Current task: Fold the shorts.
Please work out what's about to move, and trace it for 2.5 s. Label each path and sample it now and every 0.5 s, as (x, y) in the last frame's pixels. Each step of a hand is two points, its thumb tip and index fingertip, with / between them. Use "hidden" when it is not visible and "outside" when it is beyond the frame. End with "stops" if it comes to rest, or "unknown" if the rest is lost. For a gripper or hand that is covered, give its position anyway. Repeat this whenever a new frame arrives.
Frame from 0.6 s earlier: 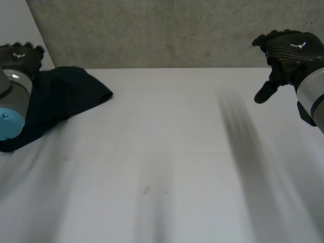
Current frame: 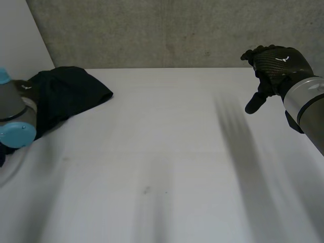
dark shorts: (50, 103) (50, 103) (64, 106) (82, 111) (133, 148) (135, 148)
left black-gloved robot hand: (45, 116)/(45, 91) (35, 119)/(37, 105) (74, 113)/(77, 95) (122, 106)/(127, 81) (160, 124)/(169, 88) (80, 153)/(93, 117)
right black-gloved robot hand: (249, 110)/(242, 58) (245, 112)/(238, 60) (245, 111)/(239, 59) (247, 109)/(241, 57) (258, 100)/(254, 46) (167, 151)/(164, 127)

